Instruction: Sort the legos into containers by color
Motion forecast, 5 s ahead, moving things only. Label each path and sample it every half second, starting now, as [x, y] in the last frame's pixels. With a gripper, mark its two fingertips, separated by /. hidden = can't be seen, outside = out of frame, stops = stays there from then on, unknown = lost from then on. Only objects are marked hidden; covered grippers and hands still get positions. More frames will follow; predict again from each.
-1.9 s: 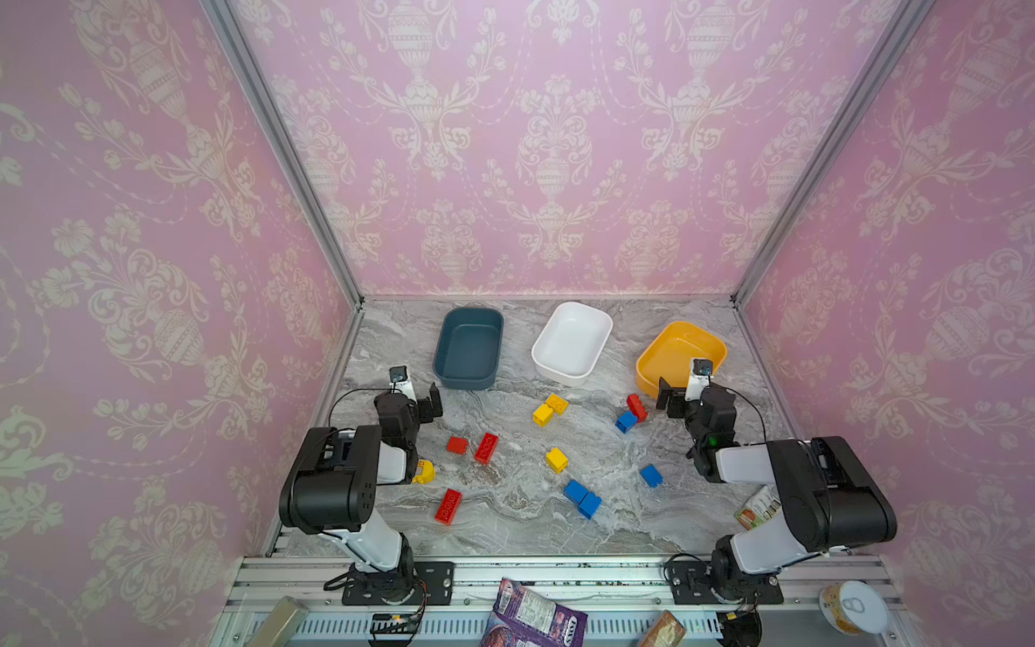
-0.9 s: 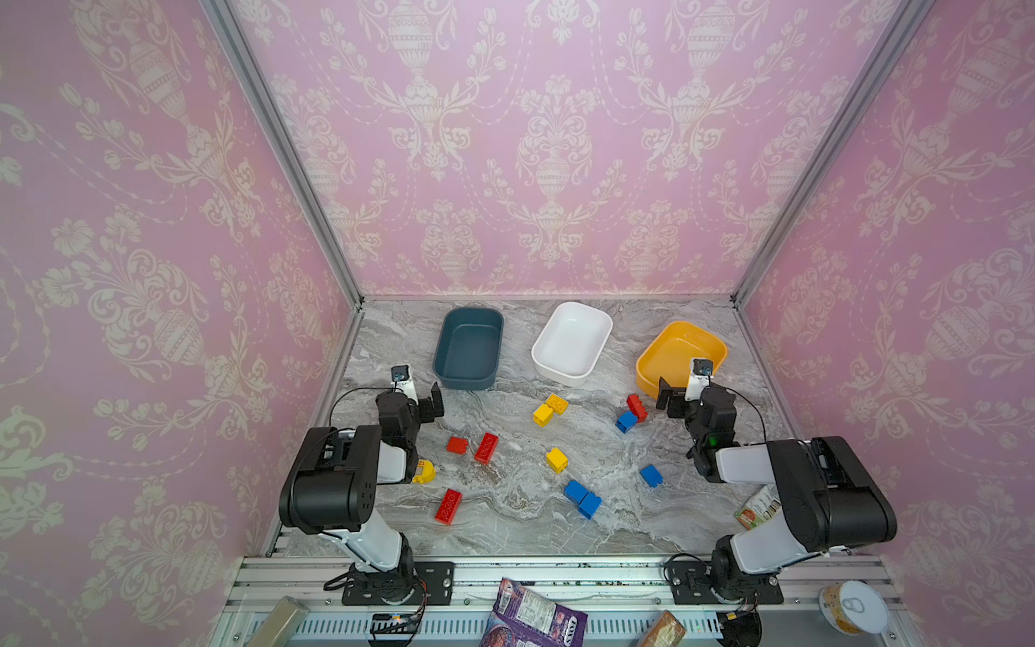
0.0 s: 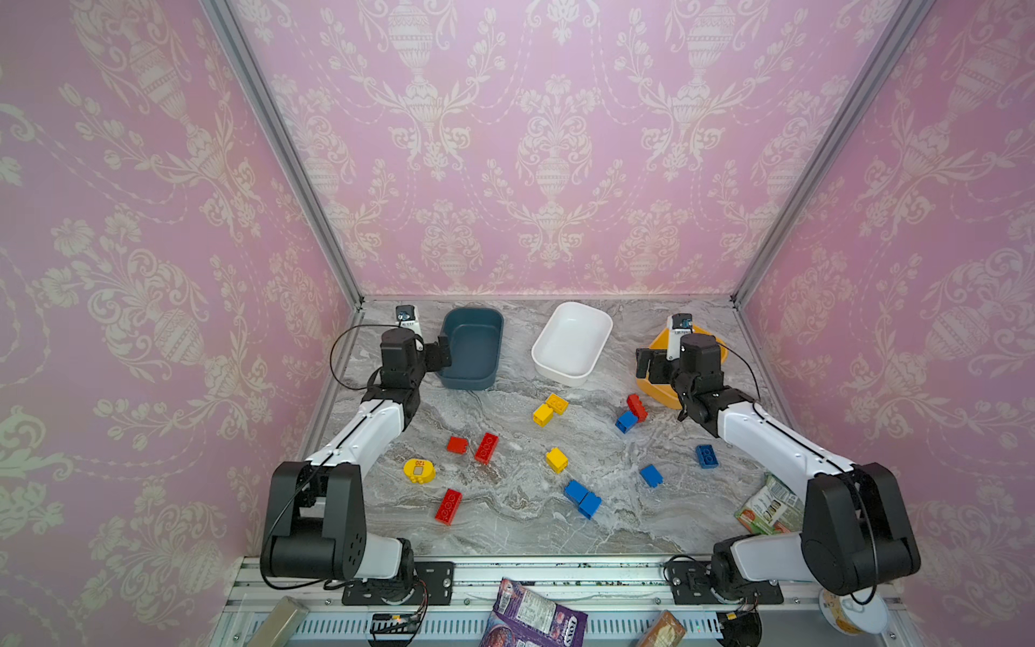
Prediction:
white bin: [572, 341] [572, 341] [572, 341] [572, 341] [572, 341] [570, 341] [567, 343] [562, 345] [557, 348] [551, 351] [548, 353]
robot's left gripper: [406, 339]/[445, 336] [471, 328]/[498, 326] [492, 343]/[514, 339] [503, 347]/[524, 342] [512, 347]/[533, 342] [509, 341]/[532, 336] [487, 332]/[510, 325] [465, 332]/[489, 323] stops
robot's right gripper: [637, 350]/[677, 351] [606, 349]/[643, 350] [602, 350]/[638, 352] [598, 357]/[633, 359] [587, 347]/[621, 351] [587, 348]/[608, 352] [592, 351]/[600, 352] [591, 346]/[594, 346] [584, 347]/[587, 347] [579, 349]/[582, 349] [574, 351]/[579, 352]

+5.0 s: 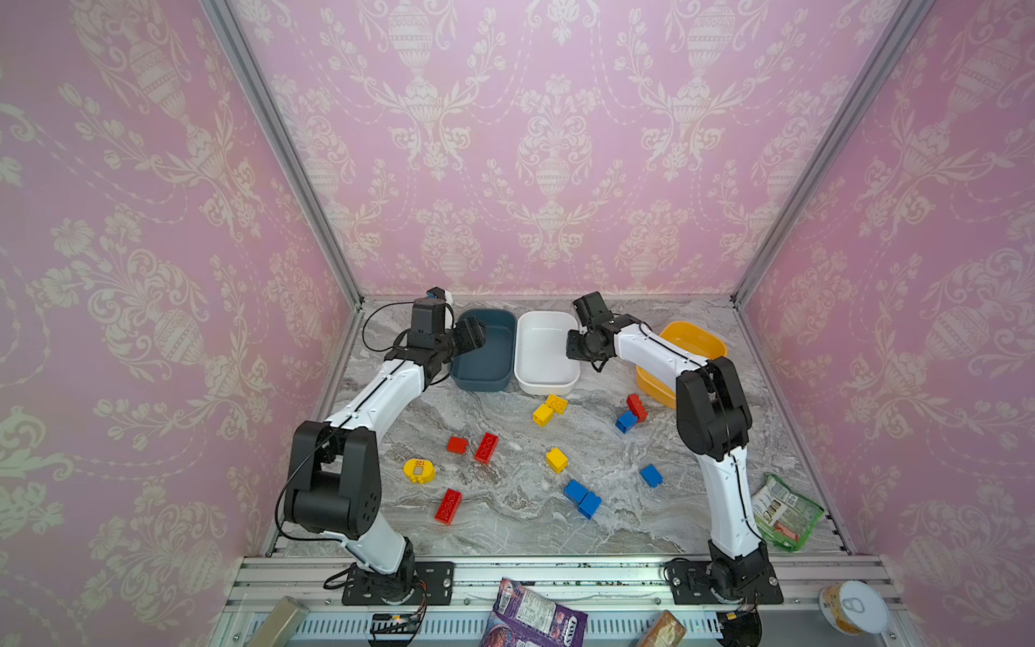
yellow bin: [681, 361] [681, 361] [679, 362] [678, 362] [678, 362] [676, 362] [670, 361] [650, 356] [628, 354] [614, 353] [612, 354]
robot's left gripper: [461, 336]/[485, 327] [460, 337]/[484, 328] [450, 344]/[476, 333] [447, 342]/[472, 330] [446, 340]/[472, 329] [446, 341]/[471, 329] [443, 345]/[469, 333] stops
robot's right gripper: [574, 351]/[579, 352] [578, 351]/[594, 354] [654, 340]/[678, 350] [693, 363]/[716, 374] [706, 373]/[723, 382] [706, 378]/[715, 383] [705, 376]/[708, 377] [678, 360]/[680, 361] [654, 354]/[657, 355] [641, 352]/[644, 353] [637, 352]/[640, 352]

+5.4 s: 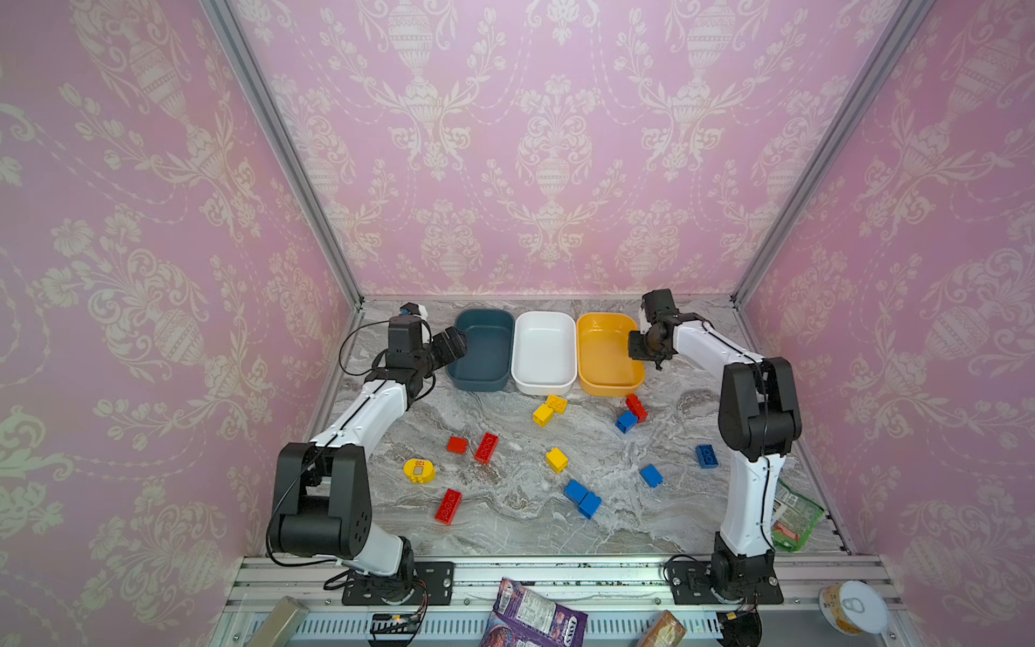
small blue lego brick: [707, 456] [707, 456] [707, 456] [707, 456] [702, 456] [690, 453] [666, 425] [633, 382] [615, 358] [619, 365] [619, 366]
robot's left gripper: [439, 348]/[465, 335] [438, 347]/[465, 334] [441, 354]/[467, 340] [442, 353]/[469, 340] [442, 354]/[469, 340] [442, 354]/[469, 340] [441, 363]/[468, 349] [439, 376]/[468, 361] [438, 389]/[467, 373] [441, 398]/[471, 383] [442, 399]/[472, 385]
robot's right gripper: [634, 352]/[642, 353] [633, 351]/[651, 353] [669, 398]/[700, 409] [687, 435]/[722, 452] [683, 443]/[710, 458] [687, 449]/[700, 456] [656, 396]/[669, 400] [614, 354]/[626, 356] [603, 350]/[622, 353] [603, 343]/[625, 348] [608, 367]/[634, 371]

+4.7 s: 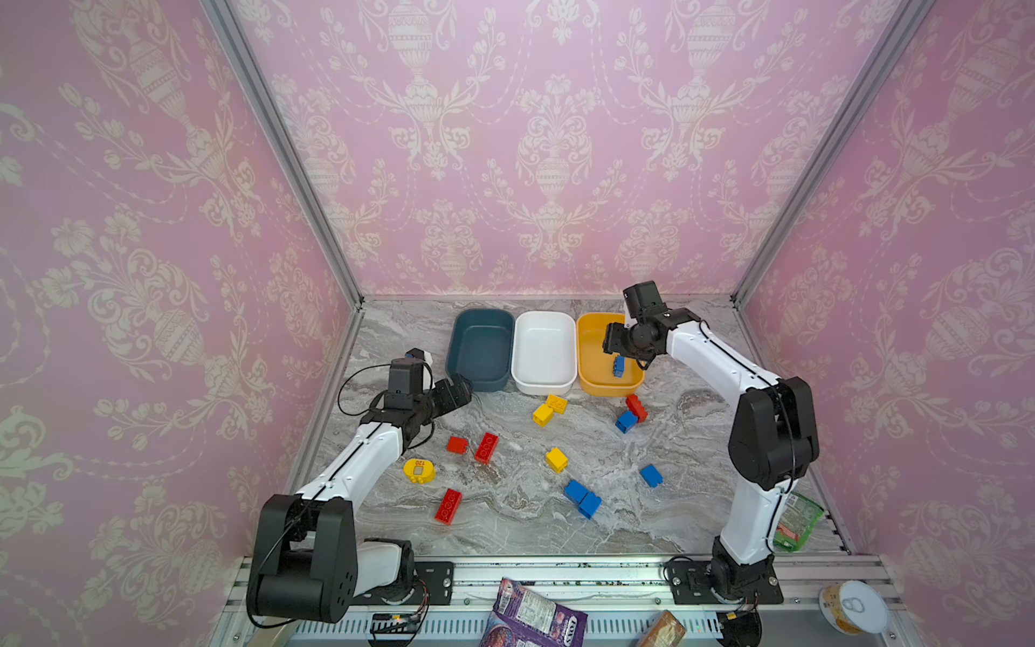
small blue lego brick: [626, 421] [626, 421] [626, 421] [626, 421] [625, 421] [624, 421] hidden hidden [602, 372] [592, 372] [592, 372]
robot's left gripper: [441, 399]/[472, 385] [442, 399]/[473, 385] [442, 399]/[473, 385] [442, 401]/[473, 387] [441, 401]/[473, 387] [441, 401]/[473, 387] [441, 401]/[473, 387] [442, 402]/[475, 389] [443, 402]/[476, 389] [445, 407]/[478, 395] [458, 414]/[492, 407]
robot's right gripper: [604, 345]/[629, 350] [611, 386]/[637, 389] [614, 419]/[640, 430] [613, 411]/[634, 427] [616, 417]/[632, 430] [620, 418]/[631, 427] [619, 393]/[631, 400] [611, 350]/[623, 355] [601, 358]/[622, 365] [598, 354]/[621, 361] [596, 360]/[632, 370]

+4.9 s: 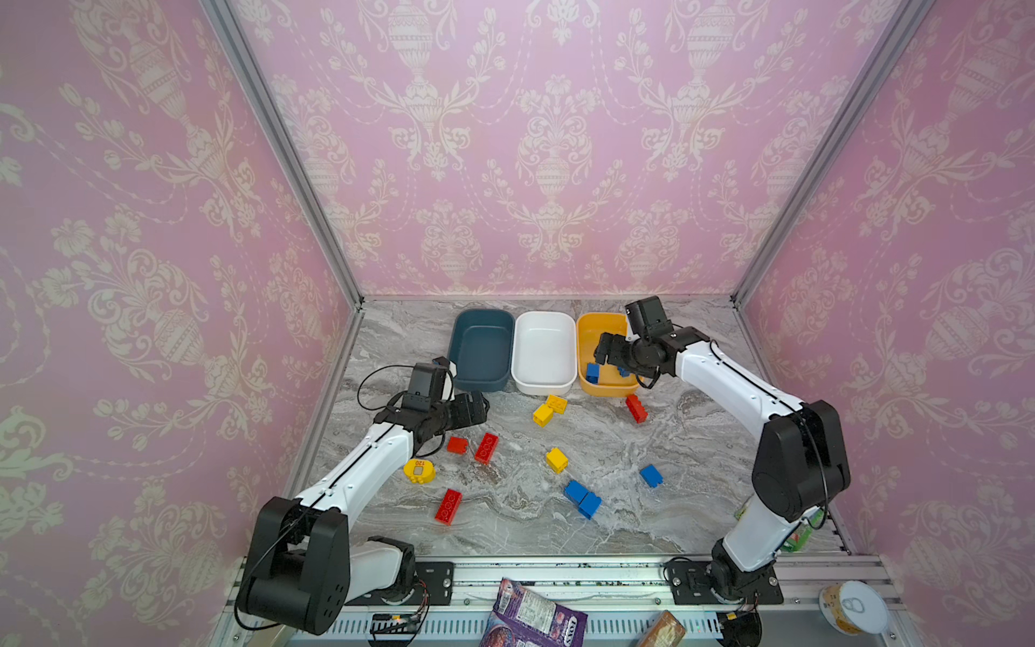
long red lego brick: [485, 448] [485, 448] [485, 448] [486, 448] [486, 445] hidden hidden hidden [485, 366] stops
robot's left gripper: [454, 414]/[488, 406] [472, 427]/[504, 427] [478, 437]/[505, 440] [481, 446]/[501, 449] [483, 446]/[496, 448] [481, 406]/[494, 407] [474, 349]/[487, 349] [473, 356]/[485, 356] [468, 351]/[491, 351] [468, 352]/[493, 351] [462, 362]/[491, 358]
robot's right gripper: [596, 354]/[631, 364] [596, 388]/[631, 398] [598, 394]/[632, 404] [599, 395]/[633, 405] [599, 394]/[633, 404] [598, 394]/[631, 404] [594, 395]/[627, 405] [591, 393]/[624, 403] [590, 394]/[623, 403] [587, 395]/[620, 404] [568, 406]/[602, 410]

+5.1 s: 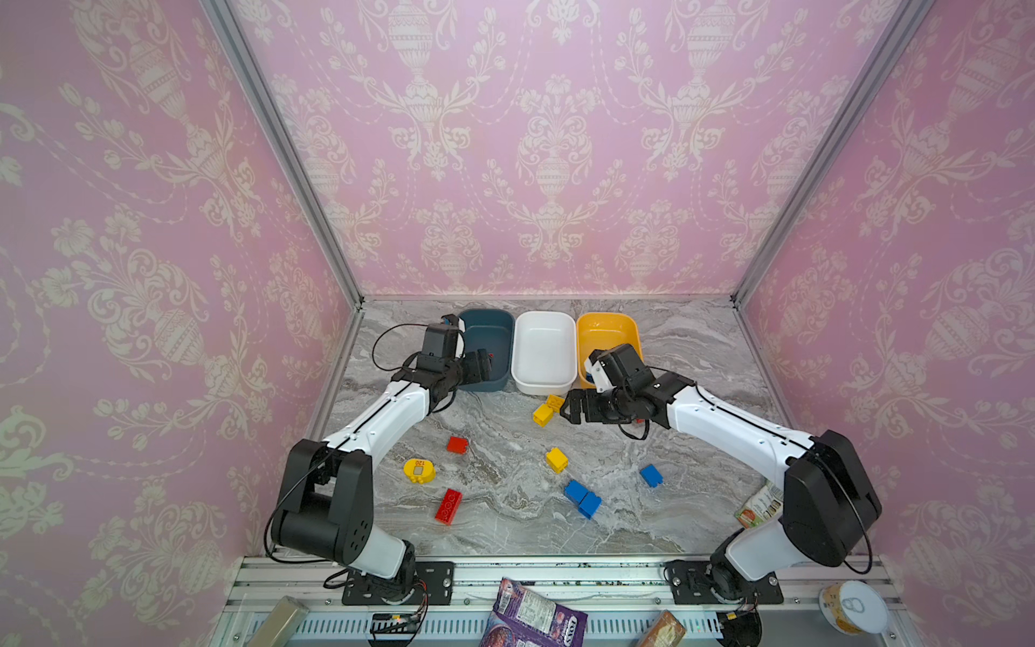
small yellow lego brick: [556, 459] [556, 459] [556, 459] hidden hidden hidden hidden hidden [550, 361] hidden [550, 361]
robot's left gripper: [461, 366]/[491, 361] [453, 383]/[485, 374] [449, 404]/[481, 394] stops
robot's right gripper: [561, 413]/[596, 413] [536, 454]/[568, 436] [540, 467]/[567, 447] [547, 465]/[561, 453] [550, 461]/[560, 453] [543, 397]/[555, 390] [547, 347]/[558, 343] [539, 355]/[554, 349] [540, 359]/[560, 351] [548, 366]/[574, 356] [570, 383]/[602, 372]

